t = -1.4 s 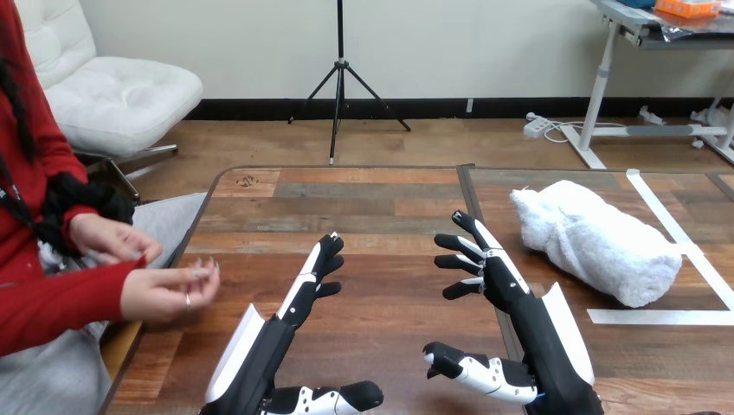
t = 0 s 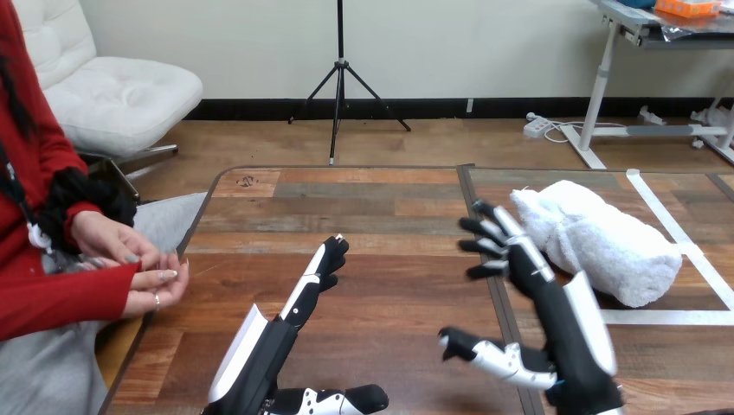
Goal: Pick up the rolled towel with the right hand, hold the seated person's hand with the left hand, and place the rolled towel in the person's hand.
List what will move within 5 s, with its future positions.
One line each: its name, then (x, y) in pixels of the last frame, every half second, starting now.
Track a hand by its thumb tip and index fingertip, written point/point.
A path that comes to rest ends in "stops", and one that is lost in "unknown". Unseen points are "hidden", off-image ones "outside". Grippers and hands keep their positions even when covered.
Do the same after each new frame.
right robot hand: (440, 336)/(477, 205) (475, 299)/(526, 175) (507, 249)/(573, 128) (522, 207)/(599, 89) (528, 180)/(606, 64) (537, 159)/(617, 50) (536, 154)/(608, 60) (536, 174)/(605, 93) (540, 205)/(607, 135) (544, 236)/(609, 177) (559, 260)/(626, 207)
human hand on the left: (136, 261)/(157, 260) (135, 273)/(158, 272) (154, 257)/(209, 227) (261, 205)/(287, 184) (338, 176)/(336, 191) (351, 198)/(346, 211) stops
human hand on the right: (175, 274)/(187, 266) (172, 274)/(177, 290) (193, 265)/(193, 290) (271, 258)/(272, 279) (328, 263)/(331, 280) (331, 271)/(331, 286) stops

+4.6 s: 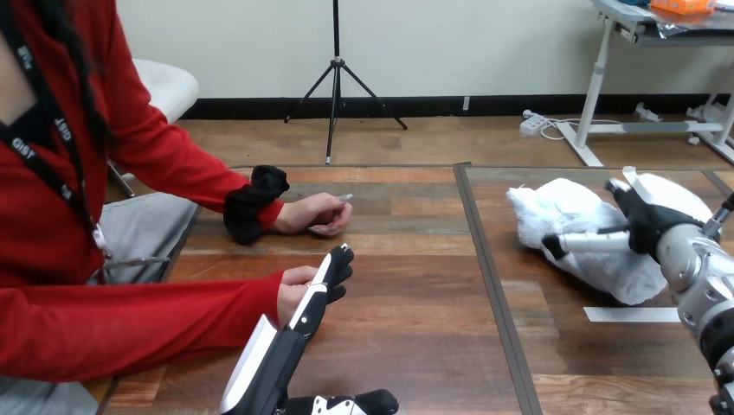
rolled white towel: (596, 243) (594, 242) (588, 242) (580, 243) (571, 244) (561, 246) (553, 248) (546, 250) (538, 248) (518, 246) (487, 242)
left robot hand: (396, 402)/(346, 245) (394, 406)/(343, 243) (383, 412)/(334, 243) (372, 413)/(326, 243) (363, 413)/(321, 243) (354, 413)/(315, 243) (351, 413)/(314, 243) (353, 413)/(316, 243) (356, 413)/(318, 243) (357, 412)/(316, 243) (358, 404)/(311, 240)
right robot hand: (545, 242)/(609, 186) (561, 264)/(628, 211) (560, 269)/(629, 223) (555, 273)/(621, 226) (551, 280)/(611, 229) (546, 288)/(602, 232) (544, 292)/(596, 232) (542, 293)/(590, 232) (532, 292)/(579, 236) (509, 294)/(557, 239) (477, 294)/(526, 237)
human hand on the right: (329, 271)/(329, 285) (327, 270)/(328, 285) (326, 270)/(327, 286) (329, 271)/(328, 287) (332, 271)/(329, 287) (335, 272)/(330, 288) (337, 272)/(331, 288) (340, 274)/(334, 290) (347, 279)/(338, 294) stops

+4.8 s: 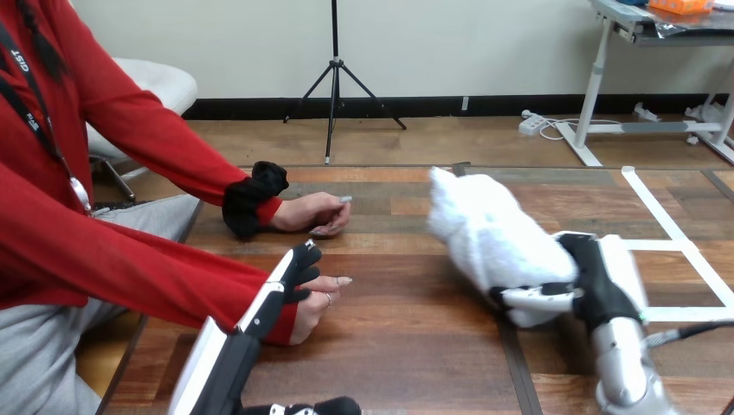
rolled white towel: (502, 245) (467, 237) (443, 227) (424, 227) (412, 240) (399, 252) (391, 262) (382, 271) (375, 272) (369, 268) (368, 265)
left robot hand: (358, 407)/(312, 241) (359, 402)/(309, 241) (355, 408)/(305, 247) (341, 411)/(297, 247) (323, 409)/(283, 246) (304, 408)/(270, 244) (284, 396)/(256, 234) (264, 365)/(240, 206) (247, 348)/(230, 196) (237, 350)/(232, 207) (234, 355)/(235, 224)
right robot hand: (491, 295)/(539, 240) (457, 292)/(507, 233) (433, 289)/(482, 226) (415, 295)/(464, 227) (404, 308)/(453, 237) (393, 321)/(442, 248) (385, 332)/(433, 256) (378, 342)/(425, 264) (371, 345)/(419, 264) (365, 343)/(414, 260) (364, 342)/(414, 259)
human hand on the left: (350, 199)/(347, 210) (349, 205)/(350, 213) (350, 204)/(354, 212) (348, 205)/(353, 213) (348, 206)/(352, 214) (347, 206)/(351, 214) (346, 206)/(351, 214) (345, 206)/(349, 214) (333, 203)/(338, 212) (300, 197)/(305, 207) (291, 196)/(295, 207)
human hand on the right: (351, 280)/(339, 295) (348, 278)/(337, 293) (345, 274)/(338, 290) (346, 275)/(339, 291) (346, 277)/(339, 292) (346, 278)/(339, 292) (344, 280)/(338, 294) (339, 283)/(334, 297) (323, 287)/(319, 300) (304, 287)/(300, 301) (303, 284)/(299, 300)

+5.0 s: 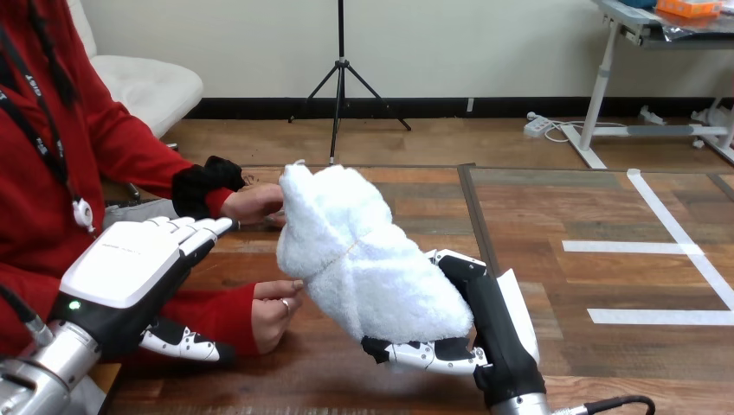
rolled white towel: (368, 265) (370, 255) (382, 237) (399, 221) (421, 210) (438, 202) (446, 192) (447, 189) (445, 196) (443, 208) (437, 225)
left robot hand: (234, 355)/(235, 224) (227, 361)/(235, 238) (212, 377)/(224, 260) (204, 379)/(215, 272) (201, 372)/(209, 275) (198, 362)/(203, 278) (197, 354)/(197, 280) stops
right robot hand: (364, 342)/(414, 259) (362, 337)/(417, 251) (371, 326)/(431, 239) (384, 315)/(450, 228) (401, 307)/(475, 222) (413, 305)/(496, 218) (419, 303)/(507, 212) (420, 302)/(509, 210) (419, 306)/(506, 217) (416, 311)/(500, 228) (411, 316)/(489, 240)
human hand on the right: (303, 284)/(299, 300) (304, 282)/(298, 299) (302, 283)/(295, 299) (302, 284)/(294, 300) (305, 287)/(295, 303) (308, 291)/(298, 305) (311, 291)/(300, 306) (313, 290)/(301, 305) (315, 290)/(302, 305) stops

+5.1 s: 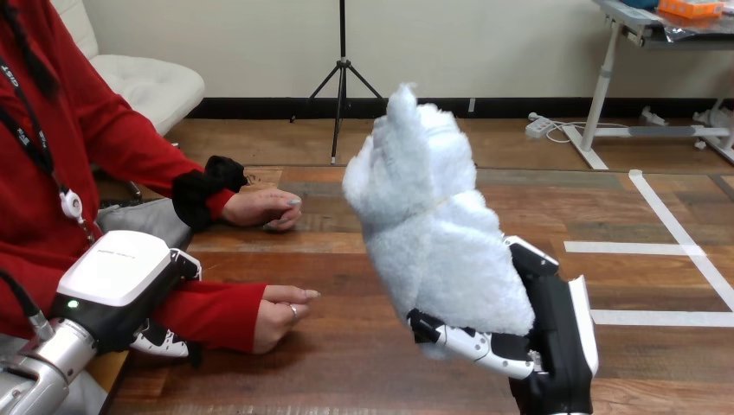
rolled white towel: (436, 228) (421, 244) (408, 267) (393, 292) (377, 302) (366, 299) (366, 295) (361, 292) (356, 288) stops
left robot hand: (200, 352)/(200, 282) (203, 357)/(205, 284) (206, 360)/(210, 285) (214, 357)/(219, 285) (226, 347)/(233, 277) (238, 333)/(248, 269) (251, 324)/(260, 263) (257, 324)/(267, 262) (260, 326)/(270, 263) stops
right robot hand: (411, 316)/(486, 242) (400, 328)/(471, 255) (390, 350)/(456, 276) (378, 367)/(439, 295) (364, 374)/(421, 300) (355, 371)/(410, 296) (352, 368)/(409, 293) (348, 367)/(403, 290) (342, 364)/(397, 286) stops
human hand on the right: (319, 295)/(309, 310) (323, 299)/(318, 314) (328, 311)/(325, 328) (333, 340)/(336, 353) (335, 356)/(347, 371) (335, 362)/(351, 380) (345, 362)/(366, 392) (344, 364)/(358, 409) (337, 362)/(367, 408) (340, 360)/(370, 393) (340, 356)/(372, 391)

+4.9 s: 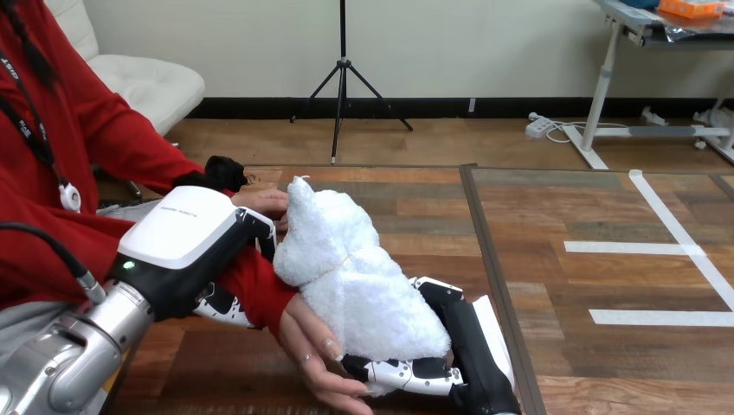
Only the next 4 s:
rolled white towel: (357, 284) (358, 282) (359, 280) (364, 274) (372, 263) (380, 252) (385, 245) (382, 241) (374, 233)
left robot hand: (264, 326)/(274, 263) (265, 326)/(277, 260) (266, 326)/(279, 257) (271, 326)/(285, 248) (287, 323)/(298, 216) (304, 319)/(310, 183) (317, 321)/(319, 167) (316, 336)/(315, 181) (315, 346)/(307, 191)
right robot hand: (342, 361)/(398, 283) (343, 359)/(399, 282) (344, 358)/(401, 281) (348, 352)/(405, 279) (358, 337)/(415, 265) (368, 321)/(425, 250) (374, 310)/(431, 241) (378, 310)/(430, 241) (383, 311)/(430, 241)
human hand on the right: (339, 358)/(370, 391) (344, 350)/(376, 394) (349, 342)/(381, 396) (365, 323)/(393, 393) (382, 294)/(396, 372) (396, 265)/(396, 351) (404, 247)/(395, 336) (398, 248)/(393, 330) (387, 238)/(391, 321)

